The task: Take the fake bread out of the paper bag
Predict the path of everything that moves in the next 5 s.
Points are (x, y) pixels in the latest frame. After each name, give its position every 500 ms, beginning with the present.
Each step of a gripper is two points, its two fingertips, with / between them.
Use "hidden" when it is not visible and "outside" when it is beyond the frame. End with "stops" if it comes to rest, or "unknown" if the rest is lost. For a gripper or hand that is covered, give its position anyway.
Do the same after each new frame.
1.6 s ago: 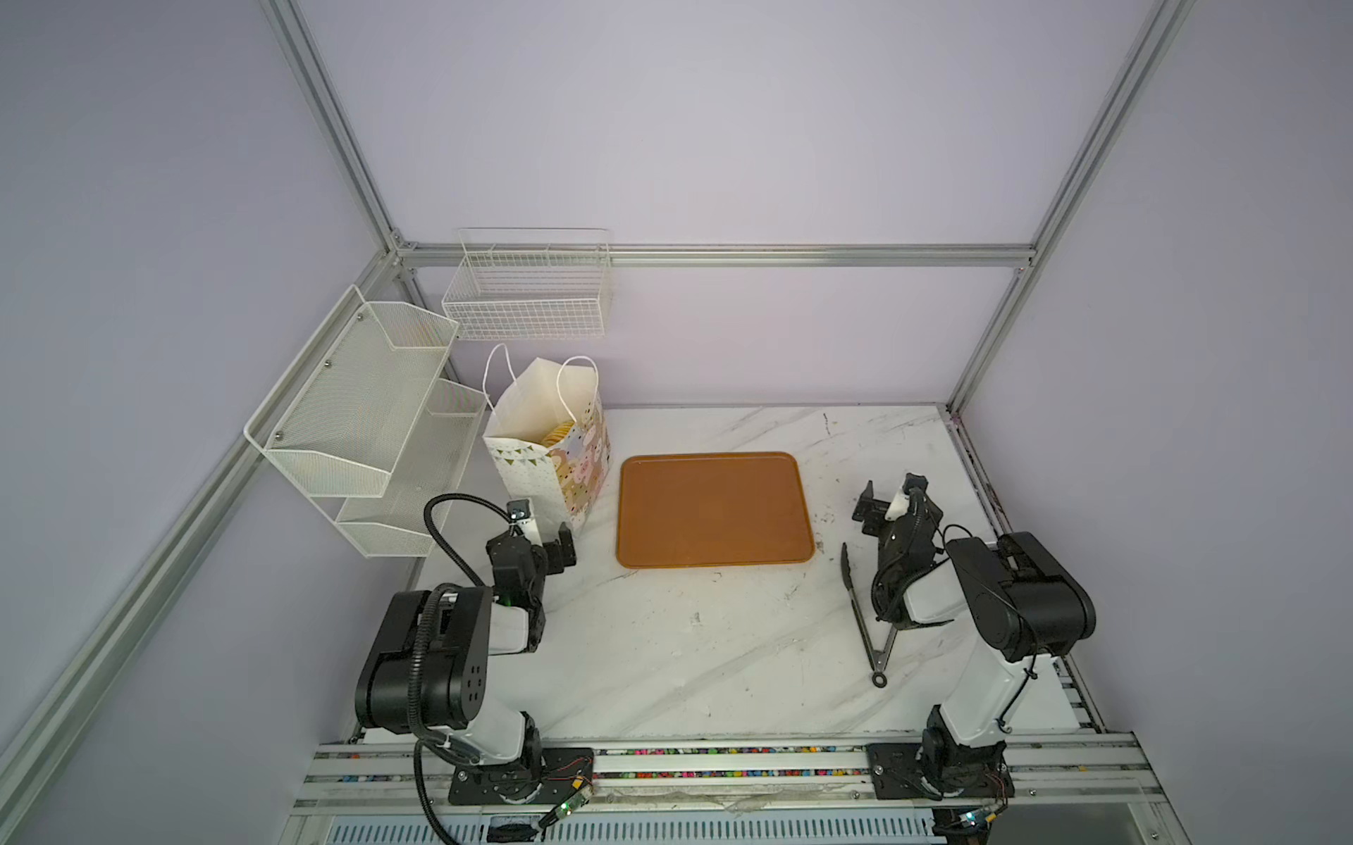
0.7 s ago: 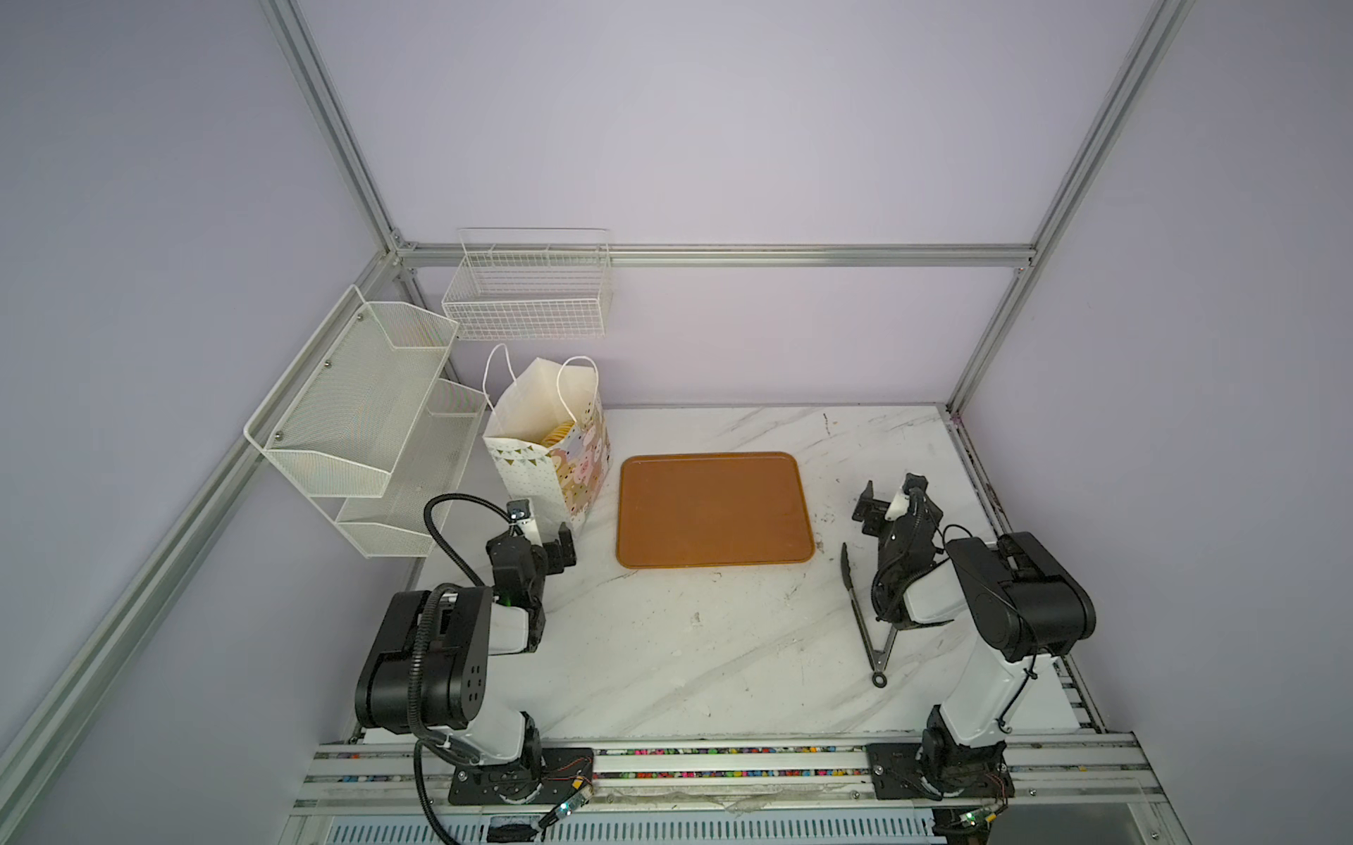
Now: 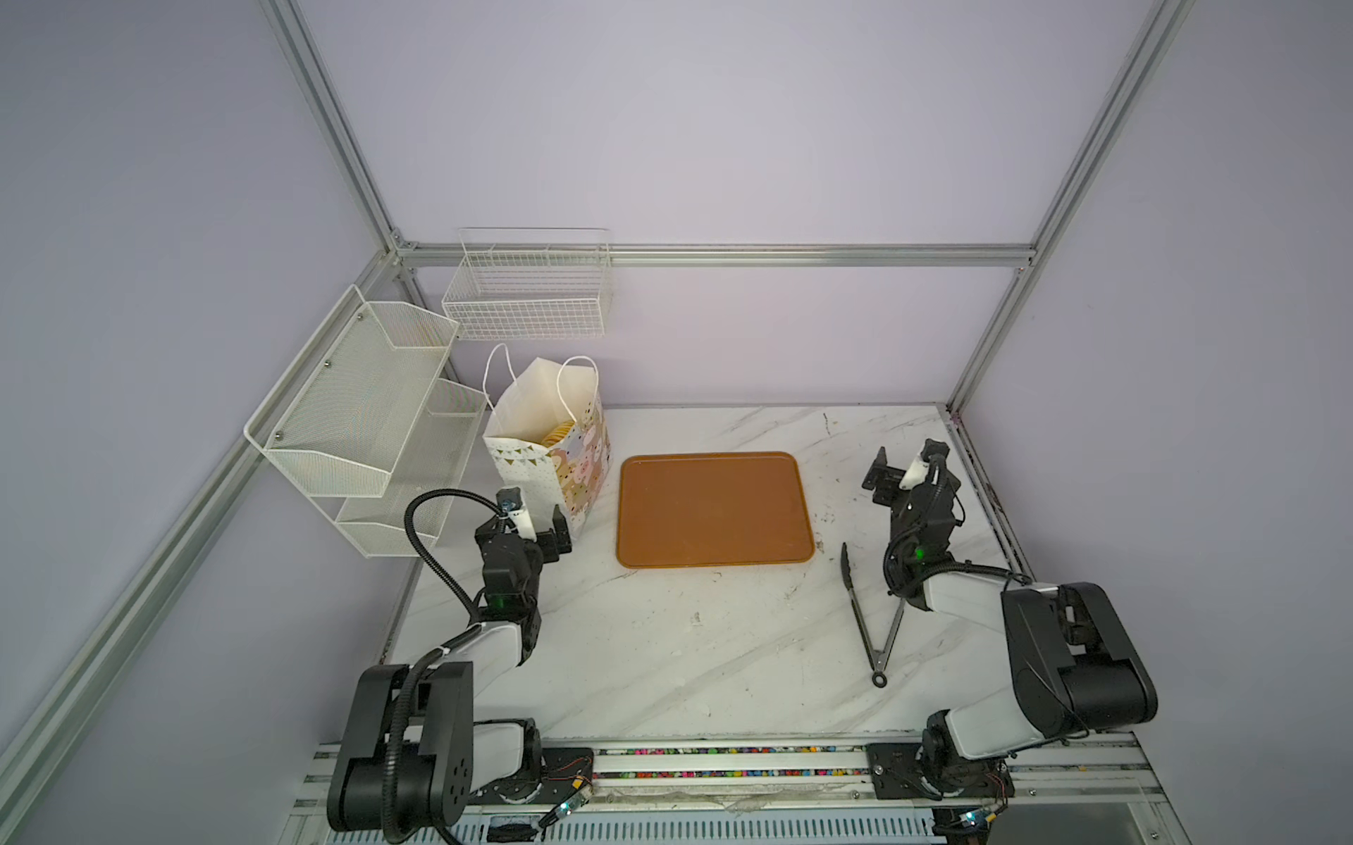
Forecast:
black metal tongs: (877, 608) (877, 608) (877, 608) (877, 608) (877, 608) (871, 606) (862, 603) (858, 602) (858, 602) (856, 600) (853, 591)
robot's left gripper: (501, 515)/(557, 508) (493, 502)/(545, 482) (608, 523)/(657, 517) (658, 529)/(706, 531) (665, 534)/(712, 536) (667, 541)/(714, 545) (671, 539)/(717, 543) (682, 542)/(728, 550) (688, 546)/(734, 555) (701, 559)/(746, 571) (703, 557)/(749, 569)
robot's right gripper: (881, 451)/(933, 463) (870, 467)/(918, 487) (841, 544)/(890, 564) (860, 585)/(913, 614) (847, 599)/(889, 621) (839, 597)/(859, 606) (827, 576)/(843, 581) (837, 572)/(879, 598) (841, 610)/(888, 640) (822, 613)/(867, 638) (838, 613)/(855, 621)

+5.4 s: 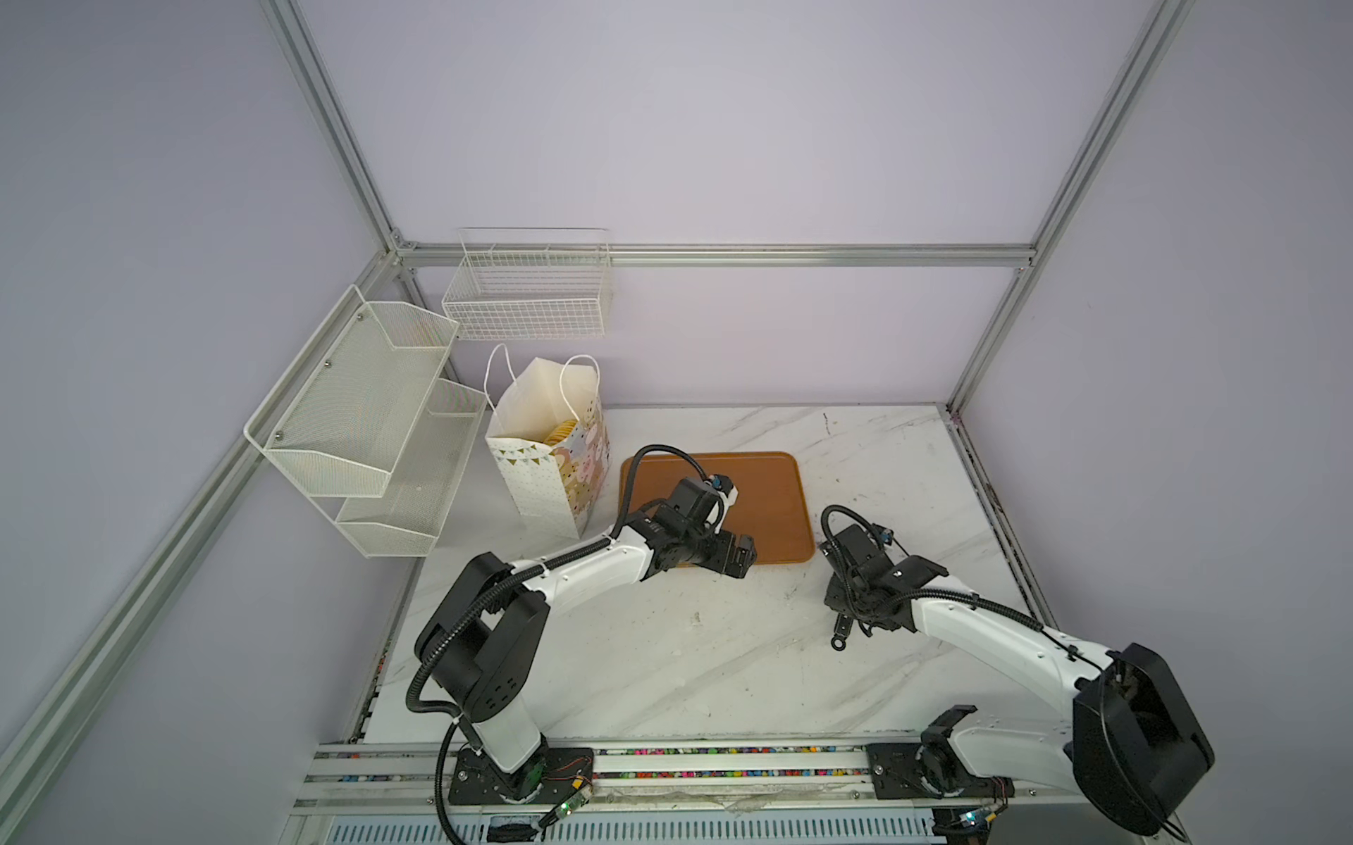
black metal tongs: (852, 579) (825, 526) (775, 482) (752, 483) (731, 484) (722, 489) stops
robot's left gripper: (709, 542)/(755, 556) (695, 491)/(738, 492) (692, 444)/(717, 454) (701, 446)/(721, 460) (718, 442)/(727, 455) stops
robot's right gripper: (842, 594)/(858, 601) (819, 526)/(832, 528) (766, 500)/(776, 497) (746, 506)/(754, 501) (728, 509)/(734, 504) (721, 514)/(726, 509) (718, 514)/(725, 507) (708, 512)/(719, 503) (705, 519)/(713, 511) stops

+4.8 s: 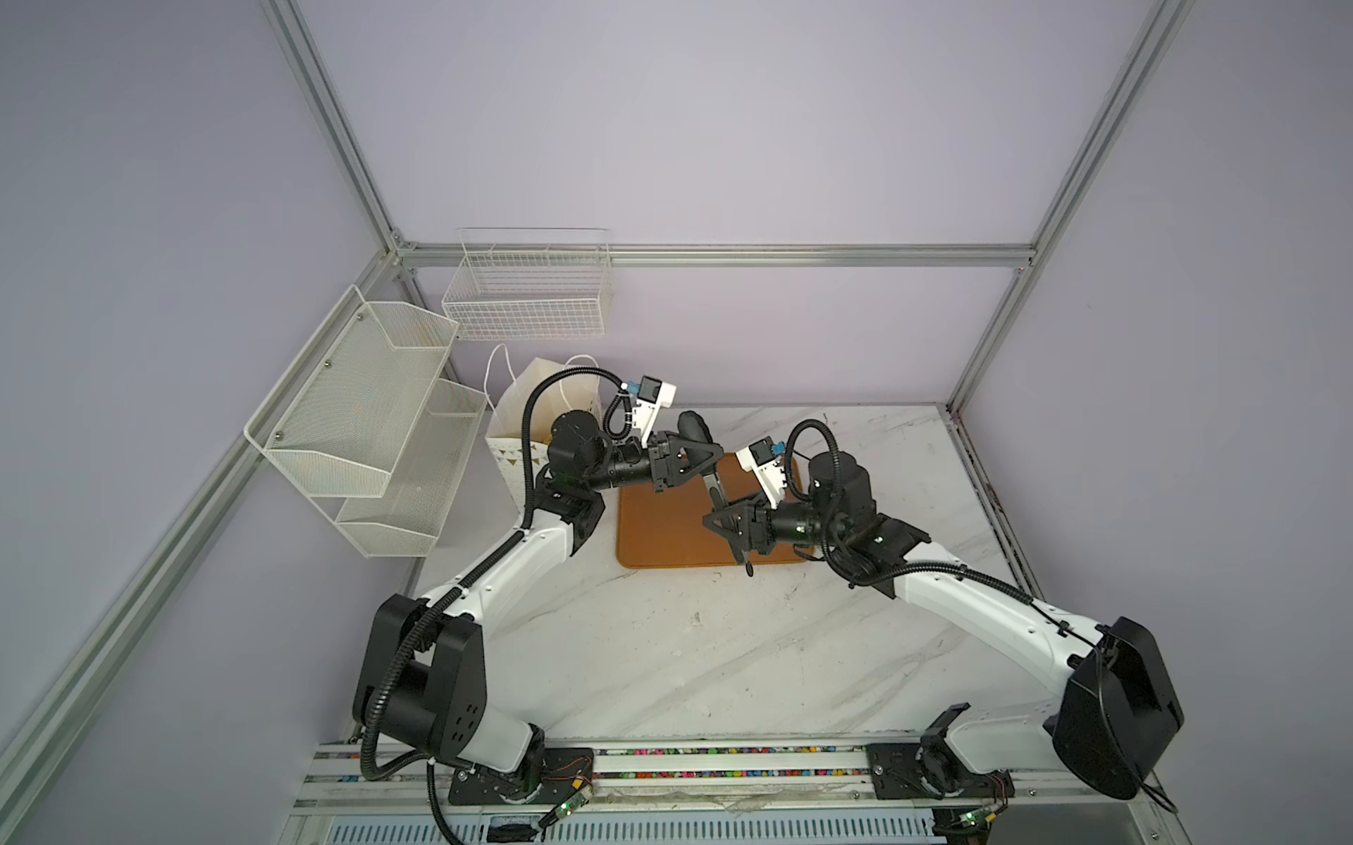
patterned white paper bag: (550, 446) (550, 446) (550, 446) (550, 446) (550, 446) (550, 446) (550, 446) (554, 447) (545, 450) (544, 458) (583, 478)
black metal tongs: (717, 492) (718, 491) (727, 482) (752, 452) (742, 446) (725, 449) (717, 448) (718, 448) (722, 457) (728, 475) (738, 499)
long ridged fake bread: hidden hidden hidden hidden (556, 439) (556, 439) (556, 439) (563, 439) (557, 447) (560, 460) (606, 483)
robot's left gripper: (719, 449)/(721, 452) (717, 447)/(720, 450) (704, 447)/(713, 454) (604, 379)/(641, 387) (450, 373)/(505, 367) (460, 394)/(503, 385) (490, 395)/(524, 390) (513, 399)/(527, 399) (511, 390)/(513, 390) (529, 408)/(531, 408) (601, 433)/(603, 434)
robot's right gripper: (703, 523)/(711, 515) (702, 524)/(709, 518) (712, 510)/(719, 506) (734, 477)/(743, 474) (721, 474)/(730, 472) (703, 472)/(712, 469) (698, 474)/(708, 471) (699, 474)/(708, 472) (705, 485)/(714, 483) (709, 498)/(718, 497) (722, 524)/(731, 523)

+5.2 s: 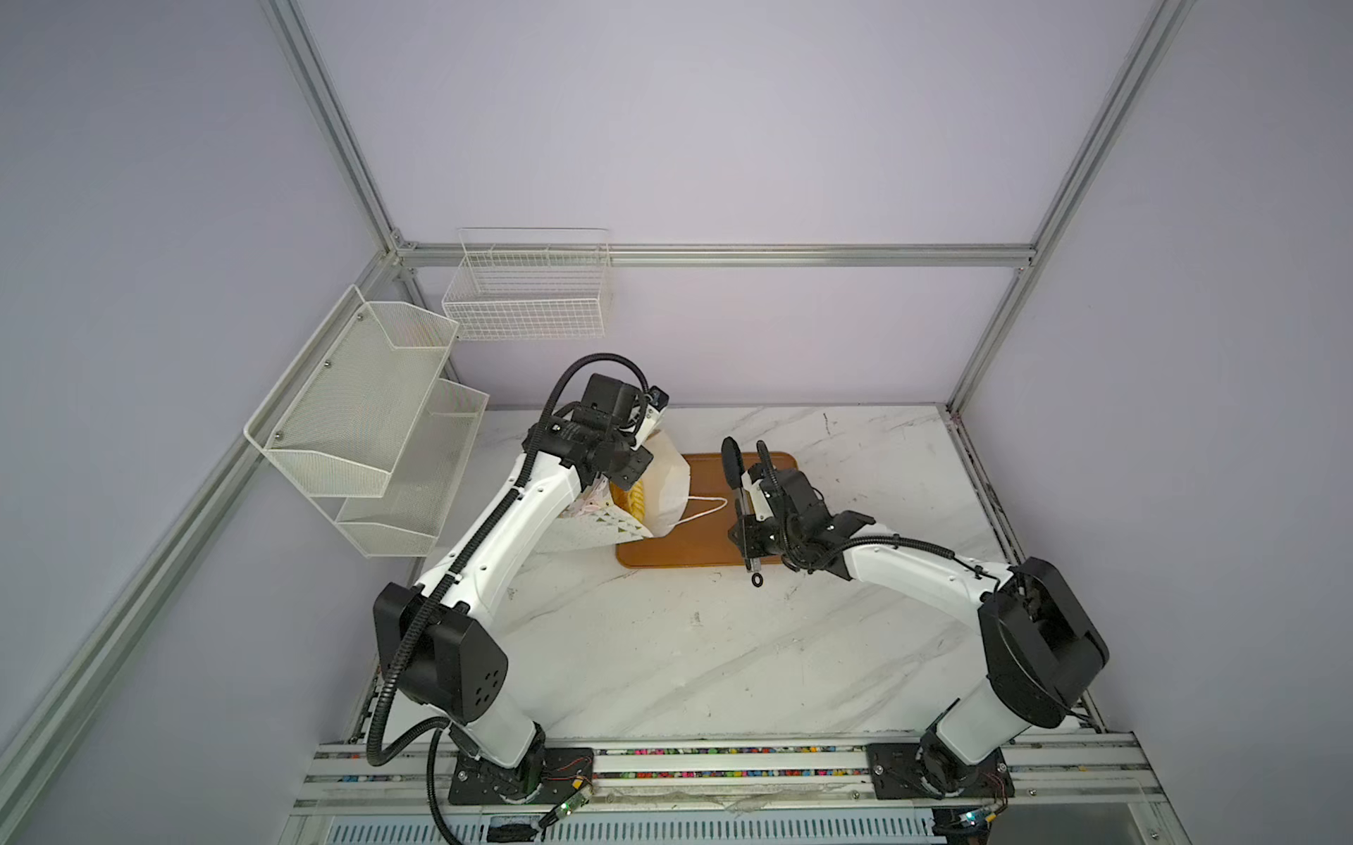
patterned white paper bag: (609, 490) (602, 505) (602, 509) (602, 512) stops
black metal tongs: (744, 509) (753, 509) (710, 515) (702, 542) (689, 563) (681, 568) (670, 566) (660, 563) (653, 562) (658, 560) (677, 551)
long ridged fake bread: (632, 496) (622, 520) (619, 522) (623, 528) (628, 541) (626, 547) hidden hidden hidden hidden (638, 541)
robot's left gripper: (627, 454)/(629, 455) (608, 471)/(610, 473) (598, 477)/(600, 479) (606, 477)/(608, 478) (619, 489)/(621, 491) stops
robot's right gripper: (730, 535)/(740, 533) (736, 534)/(746, 533) (700, 545)/(710, 541) (697, 585)/(707, 580) (673, 598)/(686, 593) (669, 597)/(689, 591) (664, 592)/(689, 585) (656, 601)/(680, 596) (652, 595)/(667, 592) (659, 592)/(673, 589) (676, 577)/(687, 575)

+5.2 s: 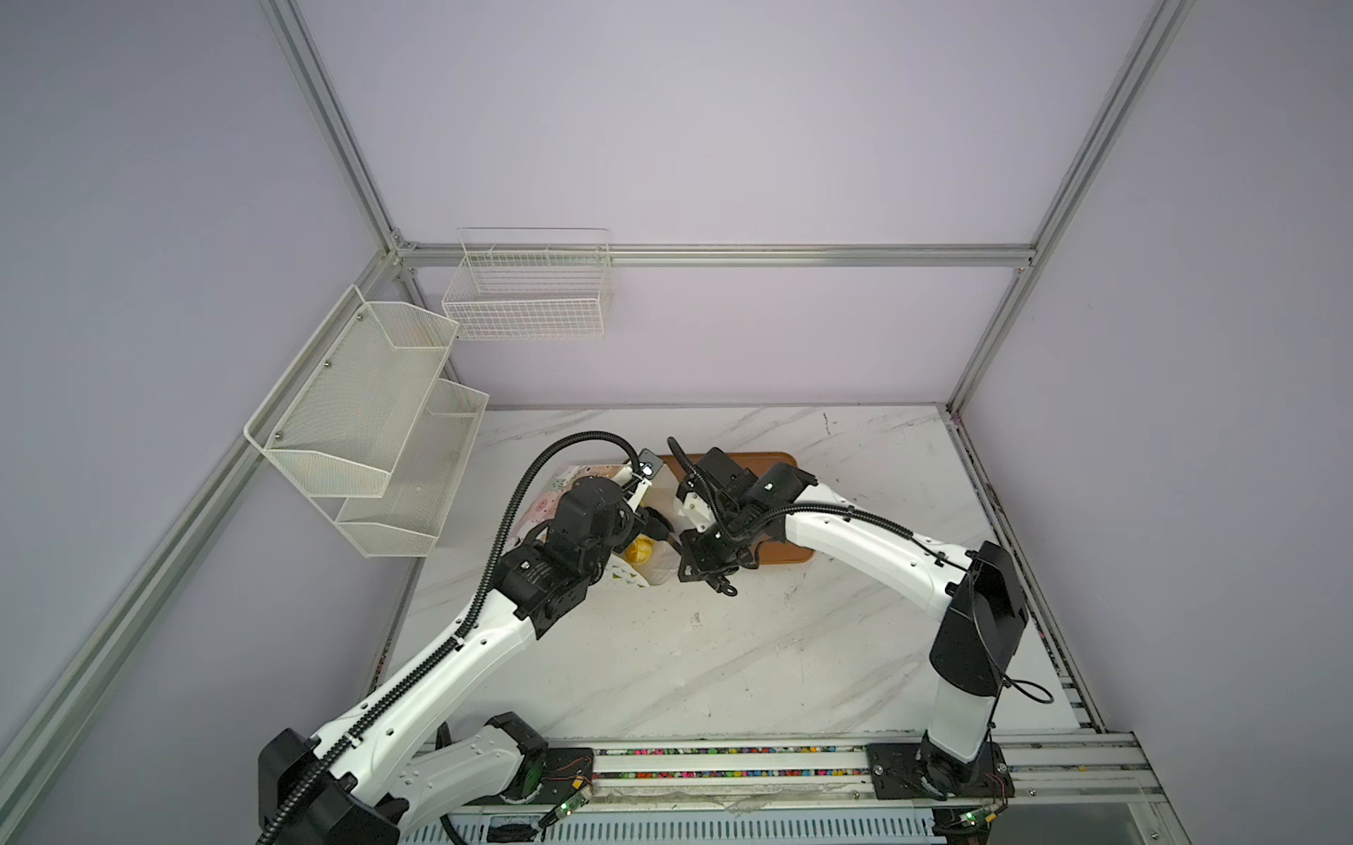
black metal tongs: (685, 547) (699, 546) (718, 538) (727, 548) (723, 559) (718, 570) (713, 581) (703, 579) (698, 564) (698, 547) (698, 529)
long ridged fake bread: (638, 541) (653, 536) (666, 548) (672, 563) (672, 564) (672, 564) (673, 563) (670, 555) (665, 534) (664, 507) (662, 480)
robot's right gripper: (681, 578)/(692, 575) (695, 573)/(707, 571) (711, 566)/(722, 564) (717, 576)/(728, 574) (719, 591)/(732, 588) (711, 606)/(733, 597) (707, 618)/(733, 606) (699, 615)/(720, 605) (697, 591)/(713, 582) (699, 578)/(713, 572) (688, 547)/(701, 543)

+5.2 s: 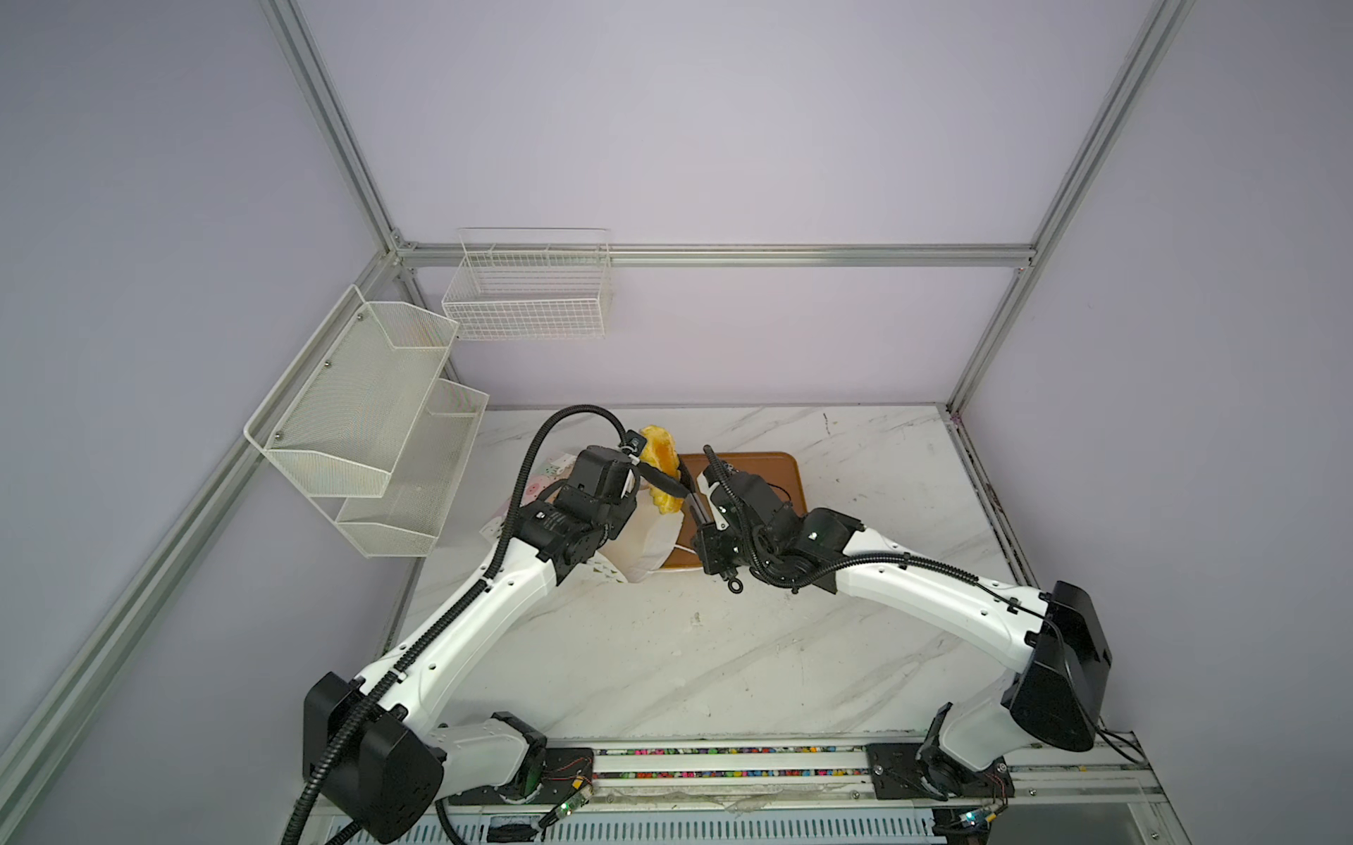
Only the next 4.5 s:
black metal tongs: (698, 522) (738, 531) (763, 532) (766, 523) (784, 517) (795, 512) (777, 516) (759, 520) (731, 513) (729, 501)
long ridged fake bread: (662, 469) (711, 486) (743, 496) (742, 492) (742, 492) (740, 492) (729, 489) (719, 486) (697, 484) (685, 484)
robot's left gripper: (601, 486)/(602, 487) (596, 489)/(598, 490) (578, 490)/(580, 491) stops
robot's right gripper: (692, 542)/(705, 539) (761, 540)/(773, 540) (758, 557)/(781, 555) (747, 553)/(775, 551) (743, 544)/(771, 542) (791, 535)/(805, 535) (775, 552)/(787, 552) (748, 542)/(759, 542) (717, 537)/(728, 535) (715, 524)/(726, 522)

